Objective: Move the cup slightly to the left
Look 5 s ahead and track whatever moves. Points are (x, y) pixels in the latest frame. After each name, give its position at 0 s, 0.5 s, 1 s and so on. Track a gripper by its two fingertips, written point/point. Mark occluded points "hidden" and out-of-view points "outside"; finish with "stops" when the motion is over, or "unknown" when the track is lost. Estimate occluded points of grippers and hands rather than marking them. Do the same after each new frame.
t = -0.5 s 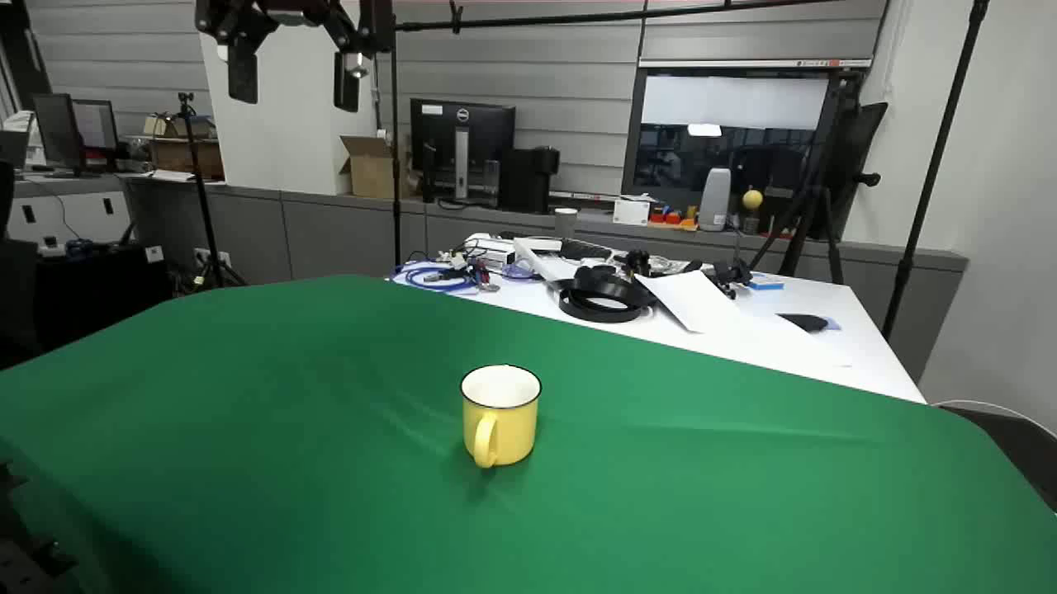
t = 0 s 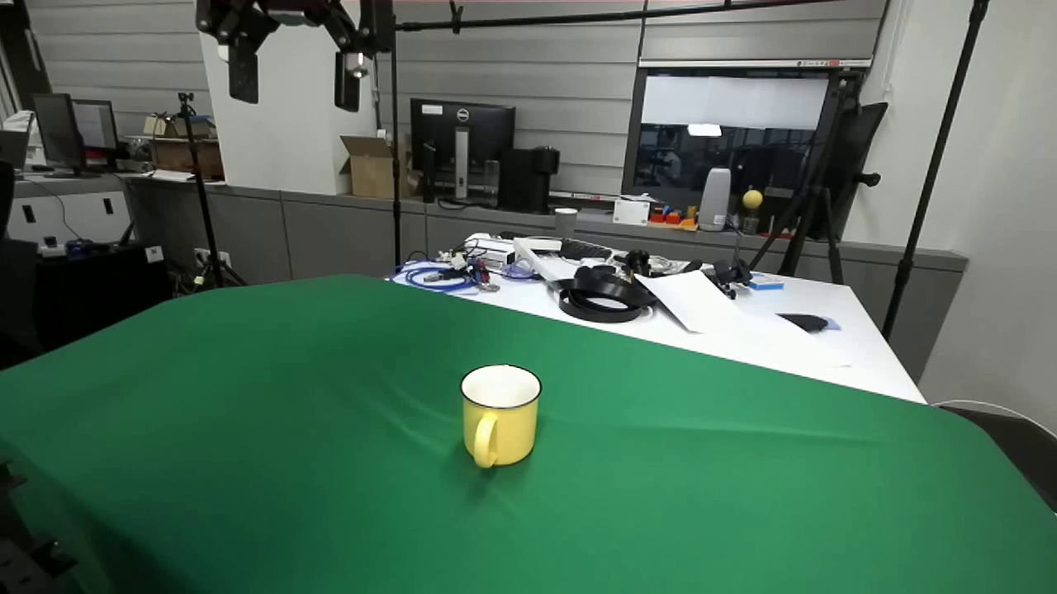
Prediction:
black robot gripper: (246, 101)/(345, 109) (362, 139)/(459, 141) (478, 176)/(573, 172) (503, 217)/(597, 217) (514, 257)/(606, 264) (530, 331)/(613, 344) (524, 372)/(604, 386) (513, 381)/(588, 392) (519, 389)/(570, 399) (524, 397)/(552, 406) (525, 397)/(535, 405)

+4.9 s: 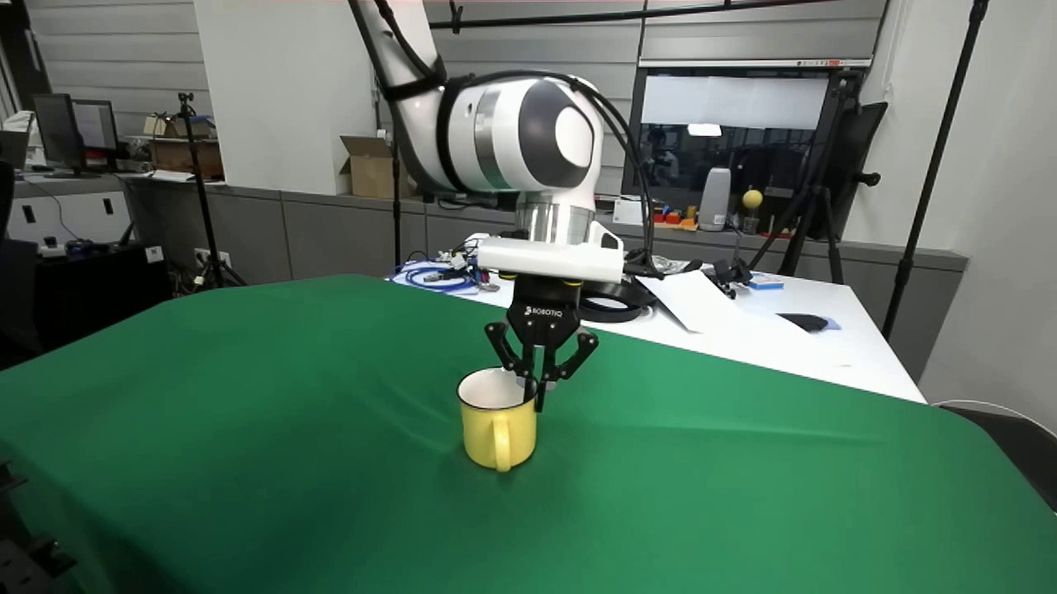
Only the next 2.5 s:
yellow mug: (499, 419) (486, 396) (473, 373) (467, 359) (472, 375) (472, 375)
black robot gripper: (528, 403)/(538, 411) (514, 383)/(524, 390) (500, 363)/(510, 370) (493, 351)/(502, 358) (494, 365)/(507, 373) (483, 349)/(530, 365)

